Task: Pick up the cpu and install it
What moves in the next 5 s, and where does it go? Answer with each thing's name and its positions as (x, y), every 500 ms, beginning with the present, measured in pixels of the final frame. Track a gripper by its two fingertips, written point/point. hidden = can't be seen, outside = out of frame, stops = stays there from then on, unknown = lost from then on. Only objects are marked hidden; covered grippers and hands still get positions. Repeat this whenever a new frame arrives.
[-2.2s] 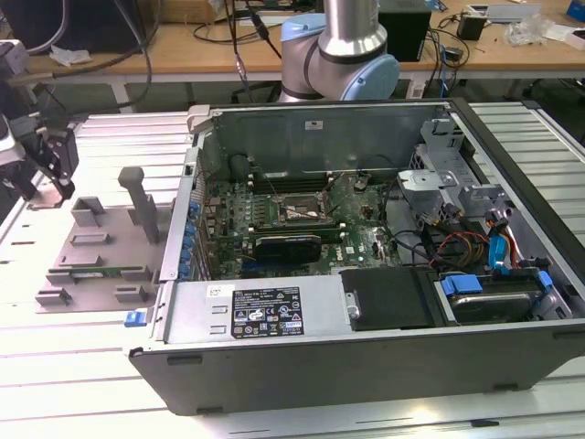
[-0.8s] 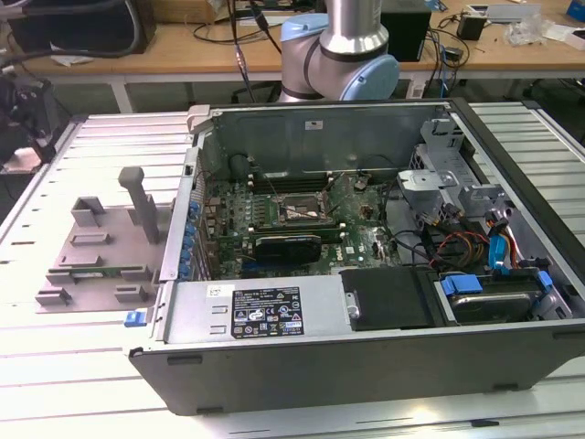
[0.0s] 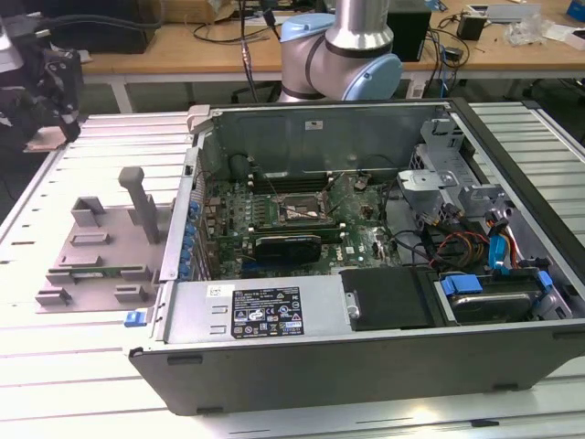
silver CPU: (46, 139) (69, 138) (91, 137) (115, 136) (133, 135) (152, 135) (172, 134) (199, 133) (226, 131) (252, 130) (268, 131)
gripper: (55, 135)/(17, 136) (89, 135)/(51, 135) (111, 134)/(73, 135) (132, 134)/(95, 134) (153, 133)/(116, 134) (172, 133)/(135, 134) (189, 133)/(152, 133) (214, 133)/(177, 133) (243, 132)/(207, 133) (269, 132)/(233, 132) (292, 131)/(256, 132)

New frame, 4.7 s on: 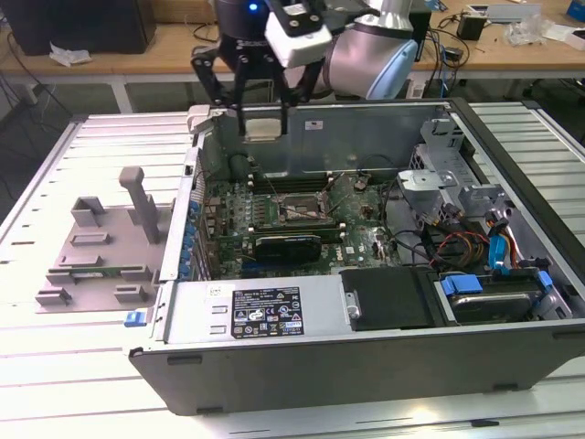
silver CPU: (262, 130) (271, 132) (281, 135) (290, 137) (299, 140) (302, 143) (304, 145) (304, 148) (304, 151) (304, 155) (305, 159)
gripper: (279, 131)/(243, 132) (303, 131)/(267, 132) (317, 131)/(281, 131) (317, 136)/(282, 136) (317, 142)/(282, 143) (319, 145)/(285, 145) (321, 147)/(288, 148) (322, 150)/(289, 151) (321, 153)/(289, 154) (320, 158)/(289, 158) (320, 161)/(291, 162)

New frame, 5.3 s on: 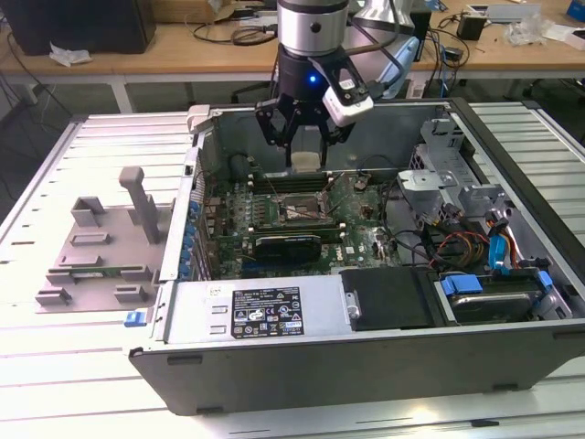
silver CPU: (305, 162) (305, 168) (304, 174) (304, 178) stops
gripper: (320, 164)/(291, 164) (320, 169)/(291, 169) (319, 176)/(291, 177) (318, 180)/(290, 180) stops

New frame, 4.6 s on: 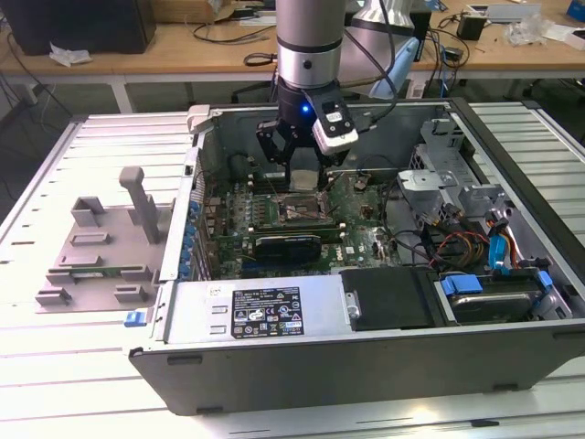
gripper: (318, 183)/(290, 181) (318, 183)/(291, 180) (319, 185)/(292, 179) (319, 186)/(293, 178) (319, 187)/(295, 177) (319, 189)/(296, 177) (318, 189)/(297, 177) (317, 191)/(299, 176) (317, 192)/(301, 176) stops

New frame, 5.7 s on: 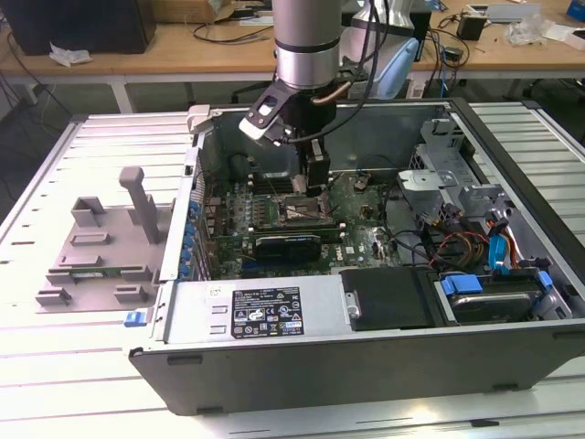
silver CPU: (306, 184) (306, 185) (306, 188) (305, 191) (304, 195) (304, 200) (304, 202) (304, 203) (304, 202) (302, 203) (300, 204)
gripper: (312, 195)/(307, 177) (311, 197)/(308, 179) (312, 200)/(308, 181) (310, 202)/(306, 184) (308, 207)/(304, 188) (307, 211)/(303, 192) (307, 214)/(303, 195) (307, 213)/(303, 195) (306, 212)/(303, 194) (303, 214)/(300, 196) (302, 216)/(300, 198)

